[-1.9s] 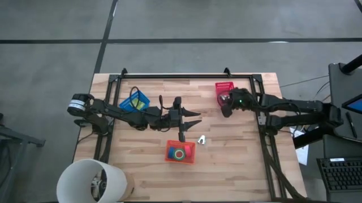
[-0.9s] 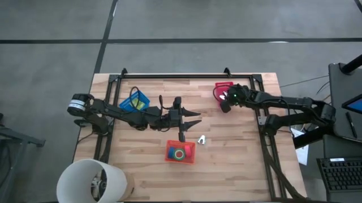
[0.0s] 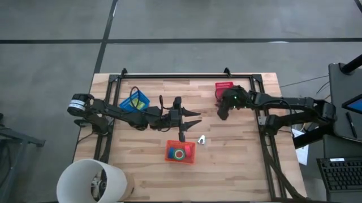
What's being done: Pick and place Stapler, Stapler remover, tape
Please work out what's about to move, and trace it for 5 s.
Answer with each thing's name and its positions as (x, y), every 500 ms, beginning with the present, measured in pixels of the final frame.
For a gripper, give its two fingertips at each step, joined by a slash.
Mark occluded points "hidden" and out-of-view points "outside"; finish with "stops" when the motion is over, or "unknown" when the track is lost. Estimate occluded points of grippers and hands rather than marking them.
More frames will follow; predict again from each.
white staple remover: (201, 140) (201, 140) (201, 140) (202, 140) (202, 140) (203, 140) (205, 140) (205, 139) hidden (214, 109) hidden
robot's right gripper: (216, 104)/(218, 101) (211, 137)/(210, 134) (204, 143)/(203, 140) (206, 144)/(204, 141) (205, 144)/(204, 142) (206, 144)/(205, 143) (206, 144)/(206, 144) (205, 141)/(205, 141) (207, 129)/(207, 129) (216, 103)/(216, 103) (223, 90)/(223, 90)

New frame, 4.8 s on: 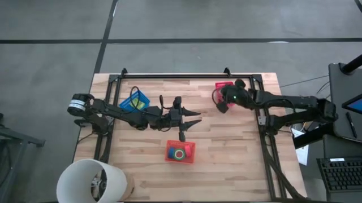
robot's left gripper: (200, 113)/(201, 119) (200, 113)/(201, 119) (200, 113)/(201, 119) (199, 111)/(201, 116) (199, 109)/(199, 110) (194, 109)/(194, 109) (174, 110)/(174, 110) (162, 113)/(162, 113) (162, 115)/(162, 116) (159, 118)/(159, 119) (157, 112)/(157, 112)
robot's right gripper: (221, 93)/(221, 93) (223, 90)/(223, 90) (223, 89)/(224, 89) (215, 97)/(216, 95) (210, 108)/(210, 108) (224, 111)/(224, 111) (227, 116)/(227, 116) stops

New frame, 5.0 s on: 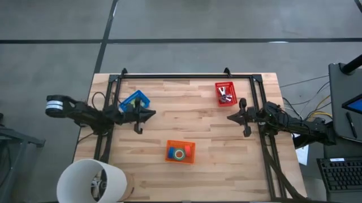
robot's left gripper: (157, 112)/(157, 112) (151, 114)/(151, 115) (148, 115)/(148, 115) (146, 121)/(145, 121) stops

